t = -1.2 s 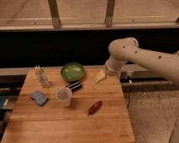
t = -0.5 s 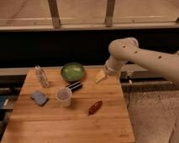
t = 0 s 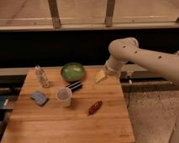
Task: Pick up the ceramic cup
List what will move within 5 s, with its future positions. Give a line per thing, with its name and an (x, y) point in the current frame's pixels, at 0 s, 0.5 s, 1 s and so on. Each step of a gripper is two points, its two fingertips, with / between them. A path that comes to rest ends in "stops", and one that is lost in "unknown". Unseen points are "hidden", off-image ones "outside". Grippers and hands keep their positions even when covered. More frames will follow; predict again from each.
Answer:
robot's right gripper: (96, 83)/(113, 78) (96, 83)/(113, 78) (96, 83)/(113, 78) (93, 83)/(109, 76) (74, 84)/(90, 76) (66, 86)/(81, 78) (67, 91)/(82, 82) (66, 94)/(81, 86) (63, 97)/(77, 89) (65, 98)/(71, 94) (67, 95)/(68, 94)

